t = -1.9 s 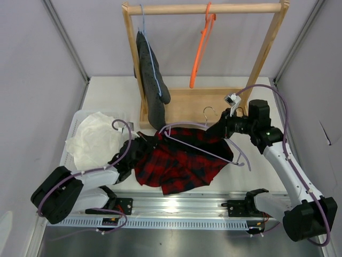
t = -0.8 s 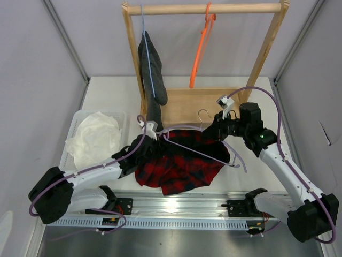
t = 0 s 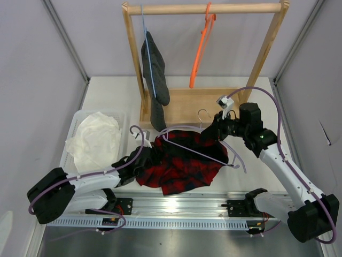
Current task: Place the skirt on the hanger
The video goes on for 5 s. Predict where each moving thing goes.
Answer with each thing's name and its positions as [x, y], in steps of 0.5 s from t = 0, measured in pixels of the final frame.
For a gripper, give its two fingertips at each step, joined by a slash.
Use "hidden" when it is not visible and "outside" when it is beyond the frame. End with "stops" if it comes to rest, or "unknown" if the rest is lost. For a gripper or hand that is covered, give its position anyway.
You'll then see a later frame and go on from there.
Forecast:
robot's left gripper: [163, 153]/[164, 153] [161, 148]/[166, 148] [163, 146]/[168, 145] [164, 147]/[165, 146] [165, 142]/[165, 142] [163, 137]/[163, 137] [161, 137]/[161, 137] [159, 137]/[159, 137] [156, 137]/[156, 137] stops

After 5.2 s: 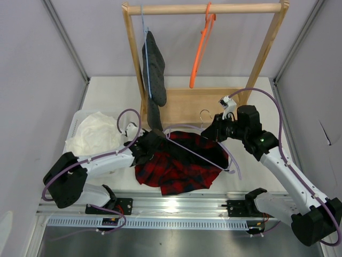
lavender hanger: [201, 145] [200, 146] [199, 144] [199, 144] [199, 144] [198, 146] [197, 148] stops

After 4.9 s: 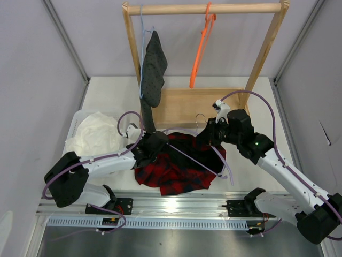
lavender hanger: [196, 149] [196, 149] [196, 149] [196, 148] [197, 146] [199, 146] [201, 142] [205, 138] [203, 134] [195, 129] [191, 130]
robot's left gripper: [157, 134]/[157, 134] [157, 135]/[157, 135] [160, 133]/[160, 133] [159, 134]/[159, 134] [158, 134]/[158, 134] [160, 131]/[160, 131] [160, 126]/[163, 123] [161, 129]/[168, 127] [145, 109]/[159, 120] [179, 79]/[187, 105] [192, 112]/[193, 131]
robot's right gripper: [197, 137]/[198, 137] [197, 138]/[198, 138] [197, 138]/[198, 138] [197, 136]/[198, 136] [199, 132]/[200, 132] [203, 133]/[204, 133] [207, 131]/[208, 130] [209, 126]/[210, 125] [212, 112]/[213, 112] [206, 114]/[206, 113] [200, 119]/[200, 118]

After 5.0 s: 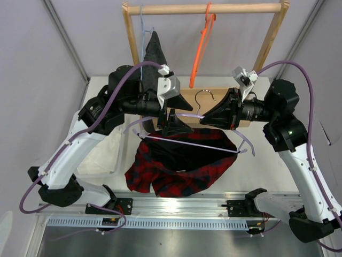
red and black plaid skirt: [180, 162] [181, 162] [182, 164] [183, 168] [175, 163] [165, 143] [178, 121] [181, 102] [179, 97] [180, 97] [182, 95]
lavender hanger: [191, 130] [193, 133] [192, 137] [177, 137] [160, 127] [162, 96] [163, 71] [166, 52] [166, 44] [170, 42] [171, 40]
robot's left gripper: [193, 111]/[193, 130] [190, 123]/[190, 126] [188, 129]/[188, 130] [173, 128]/[173, 129] [158, 111]/[159, 112] [159, 82]/[161, 83] [159, 57]/[160, 57] [160, 39]/[161, 40] [158, 33]/[159, 33] [166, 33]/[167, 34] [168, 31]/[169, 31]
robot's right gripper: [200, 119]/[200, 118] [199, 122]/[199, 121] [198, 125]/[199, 120] [211, 101]/[218, 98] [217, 96]/[225, 94] [214, 86]/[222, 85] [215, 85]/[224, 84] [219, 85]/[228, 84] [218, 88]/[227, 87] [220, 89]/[229, 88] [221, 88]/[230, 87]

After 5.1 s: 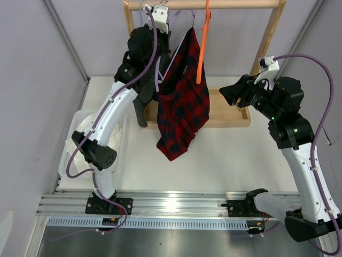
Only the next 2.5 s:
lavender hanger: [172, 40] [172, 38] [170, 38] [167, 40] stops
robot's left gripper: [168, 31]/[169, 31] [168, 29]/[169, 29] [166, 30]/[167, 31] [163, 26]/[170, 28] [153, 32]/[164, 35] [138, 85]/[147, 88]
robot's right gripper: [221, 88]/[230, 87] [221, 89]/[230, 87] [221, 89]/[230, 88] [221, 93]/[230, 92] [223, 98]/[239, 98] [232, 103]/[249, 109]

